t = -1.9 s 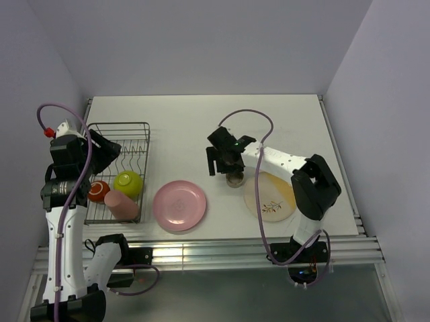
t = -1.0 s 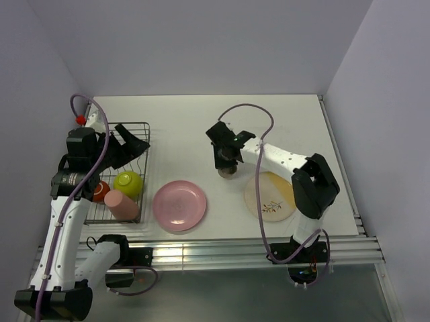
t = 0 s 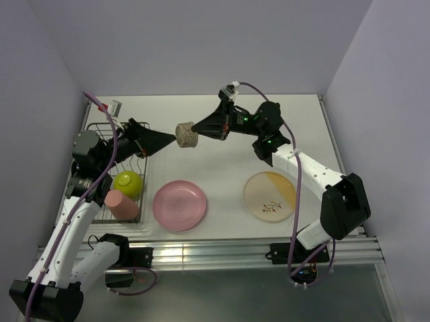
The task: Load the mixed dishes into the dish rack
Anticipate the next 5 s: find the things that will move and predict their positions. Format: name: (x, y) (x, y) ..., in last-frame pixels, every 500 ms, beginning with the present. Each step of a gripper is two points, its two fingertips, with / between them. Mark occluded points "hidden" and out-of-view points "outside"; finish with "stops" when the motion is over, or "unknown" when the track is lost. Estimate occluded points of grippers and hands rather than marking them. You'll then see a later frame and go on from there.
small speckled cup: (187, 135) (181, 138) (179, 141) (171, 138) (157, 132) hidden hidden (93, 193) (92, 201) (93, 209) (90, 210)
robot's left gripper: (167, 138)/(175, 136) (173, 140)/(180, 138) (174, 141)/(181, 138) (174, 139)/(181, 136) (150, 135)/(161, 127) (115, 147)/(126, 131) (99, 167)/(105, 147) (83, 193)/(86, 174) (88, 212)/(90, 194) (86, 219)/(87, 200) (83, 219)/(86, 201)
robot's right gripper: (191, 128)/(191, 128) (185, 132)/(185, 132) (182, 135)/(182, 135) (181, 133)/(181, 133) (190, 123)/(200, 134) (210, 122)/(228, 132) (213, 130)/(231, 139) (212, 133)/(230, 141) (212, 139)/(231, 147) (213, 146)/(232, 153) (214, 149)/(233, 156)

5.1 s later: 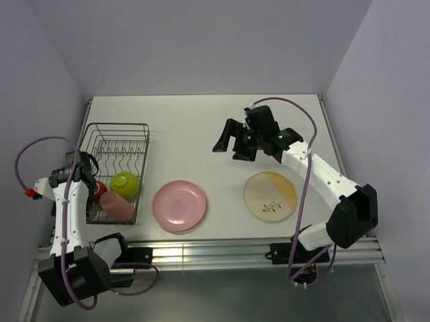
small speckled cup: (89, 211) (87, 210) (85, 208) (85, 200) (89, 195) (93, 193) (92, 190) (94, 192) (96, 196) (96, 199) (95, 202)
wire dish rack: (108, 173) (106, 173) (105, 172) (106, 166) (108, 162) (110, 162) (110, 162) (110, 162) (110, 162) (109, 163) (108, 165)
red-orange mug: (95, 191) (93, 191) (91, 190) (93, 182) (96, 178) stops
lime green bowl: (124, 185) (122, 186) (120, 185) (121, 179) (124, 174) (126, 174) (126, 174) (126, 174) (126, 174) (125, 176) (124, 178)
pink tumbler: (117, 207) (113, 207) (110, 206) (110, 198) (113, 193) (116, 193) (117, 193) (117, 193) (117, 193) (117, 194) (116, 197)
robot's left gripper: (81, 219)/(84, 201) (77, 218)/(82, 202) (75, 216)/(82, 199) (76, 206)/(83, 190) (80, 202)/(85, 185) (87, 204)/(91, 185) (85, 196)/(89, 178) (87, 199)/(92, 182) (90, 203)/(94, 187) (92, 206)/(95, 190) (92, 210)/(96, 193)

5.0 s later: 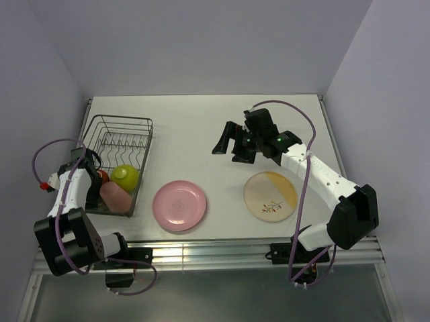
pink plate: (179, 205) (179, 205) (179, 205) (179, 205) (179, 204) (179, 198) (193, 189) (197, 199) stops
robot's left gripper: (92, 210)/(96, 193) (89, 213)/(93, 190) (81, 206)/(84, 181) (69, 185)/(73, 162) (102, 149)/(112, 138) (137, 151)/(147, 149) (179, 166)/(191, 176) (202, 185)/(213, 203) (206, 199)/(215, 222) (204, 204)/(212, 227) (206, 214)/(207, 216)
robot's right gripper: (213, 152)/(232, 159) (212, 157)/(231, 164) (212, 163)/(231, 169) (202, 189)/(222, 191) (198, 198)/(216, 198) (203, 195)/(203, 195) (217, 184)/(217, 184) (218, 193)/(218, 193) (221, 196)/(221, 196) (222, 199)/(222, 199) (223, 196)/(223, 196)

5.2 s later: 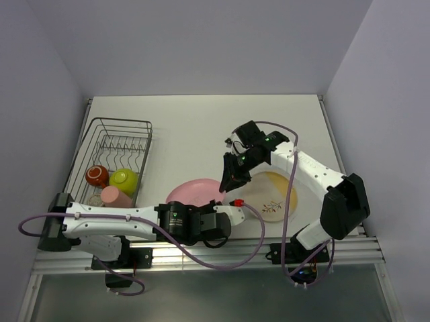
pink plate: (196, 197) hidden hidden (127, 128) (131, 137) (129, 139) (127, 140) (129, 143) stops
robot's left gripper: (206, 209)/(207, 212) (163, 148)/(166, 149) (127, 119)/(130, 119) (132, 122)/(134, 122) (134, 131)/(137, 131) (131, 133)/(133, 133) (128, 134)/(130, 133) (123, 140)/(131, 138) (114, 140)/(127, 136) (98, 124)/(114, 118) (169, 136)/(184, 136)
robot's right gripper: (220, 191)/(224, 192) (235, 149)/(256, 152) (235, 166)/(256, 169) (234, 167)/(254, 170) (234, 169)/(254, 172) (234, 170)/(254, 172) (233, 170)/(253, 172) (232, 170)/(251, 173) (232, 171)/(251, 173) (237, 168)/(258, 172) (238, 186)/(256, 188)

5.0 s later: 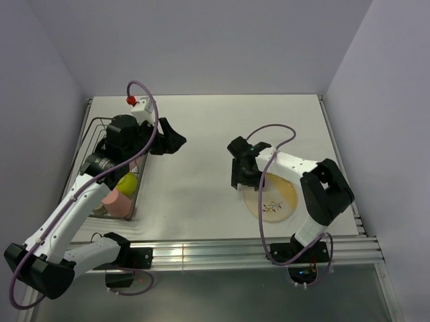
cream and yellow plate with leaf motif: (270, 197) (270, 196) (257, 190) (245, 184) (235, 182) (227, 182) (222, 180) (215, 175) (166, 122) (118, 86) (101, 113)
robot's left gripper: (170, 138)/(185, 138) (169, 154)/(183, 155) (177, 172)/(190, 175) (191, 176)/(205, 179) (201, 182)/(216, 186) (208, 185)/(222, 190) (217, 180)/(219, 180) (209, 179)/(211, 180) (183, 124)/(186, 125) (110, 99)/(113, 99) (99, 127)/(102, 126)
robot's right gripper: (238, 188)/(255, 189) (245, 190)/(245, 190) (234, 187)/(234, 187) (217, 176)/(217, 176) (210, 172)/(210, 172) (203, 170)/(203, 170) (203, 164)/(203, 164) (207, 154)/(226, 161) (241, 138)/(263, 145) (242, 151)/(263, 157) (240, 154)/(261, 158)

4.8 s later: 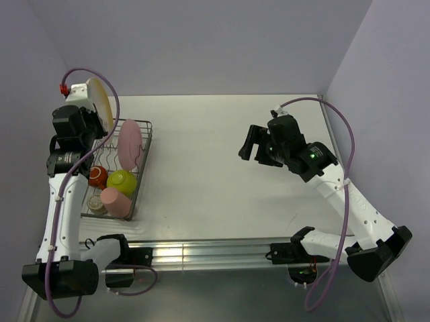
cream and yellow plate with leaf motif: (99, 107) (102, 120) (107, 133) (111, 138) (115, 142) stops
robot's left gripper: (97, 119)/(101, 119) (99, 128)/(102, 128) (103, 140)/(106, 140) (107, 144)/(110, 145) (110, 148)/(113, 148) (113, 148)/(116, 148) (114, 147)/(117, 148) (112, 143)/(118, 144) (107, 140)/(116, 140) (105, 137)/(116, 137) (99, 128)/(111, 129)

